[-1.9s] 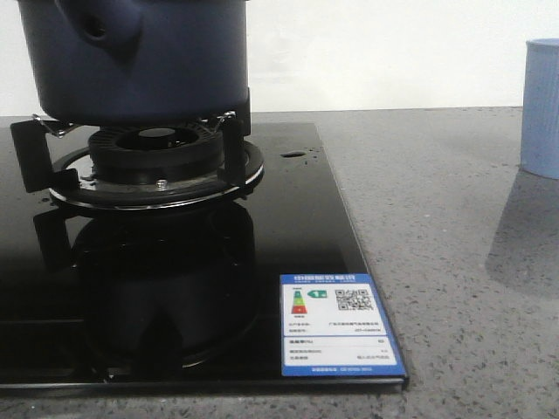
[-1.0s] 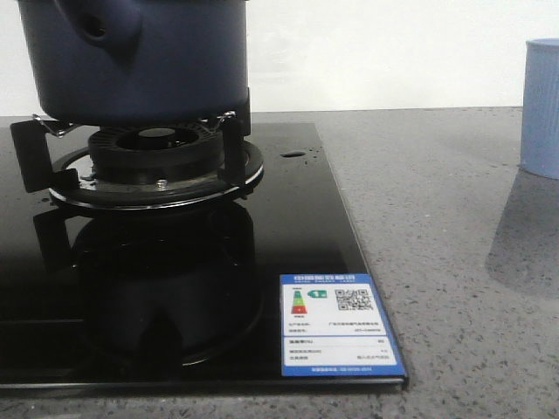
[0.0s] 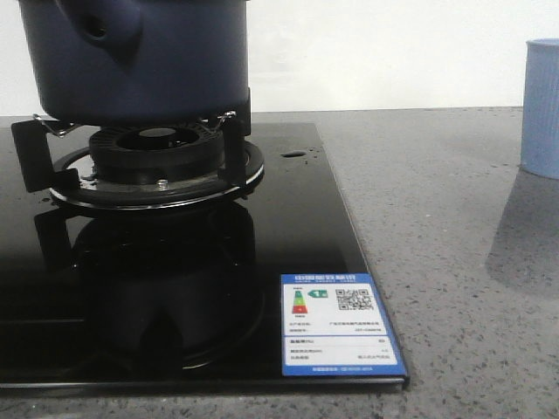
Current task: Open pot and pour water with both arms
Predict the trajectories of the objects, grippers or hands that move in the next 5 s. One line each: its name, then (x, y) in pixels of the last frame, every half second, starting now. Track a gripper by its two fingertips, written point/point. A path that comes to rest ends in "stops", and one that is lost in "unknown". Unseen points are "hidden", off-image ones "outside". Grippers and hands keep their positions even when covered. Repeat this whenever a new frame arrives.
light blue ribbed cup: (556, 110) (556, 110) (556, 110) (556, 110) (556, 110) (556, 110) (557, 109) (557, 108) (557, 108) (557, 108) (525, 78)
right gripper: outside outside outside outside outside outside (537, 110)/(557, 95) (527, 115)/(557, 99) (524, 110)/(557, 96) (527, 106)/(557, 95) outside

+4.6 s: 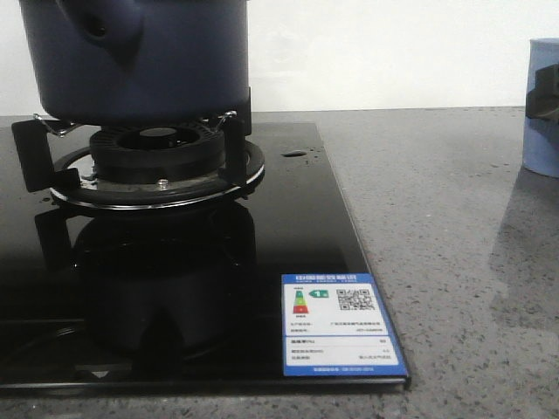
light blue ribbed cup: (557, 108) (517, 71) (476, 33) (443, 3) hidden hidden hidden hidden hidden hidden hidden

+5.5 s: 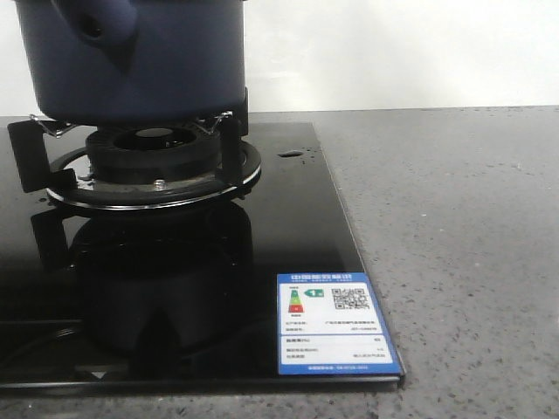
right gripper: outside outside outside outside outside outside (501, 106)/(527, 94) (502, 105)/(529, 93) (517, 104)/(543, 91) (543, 134)/(557, 115) outside

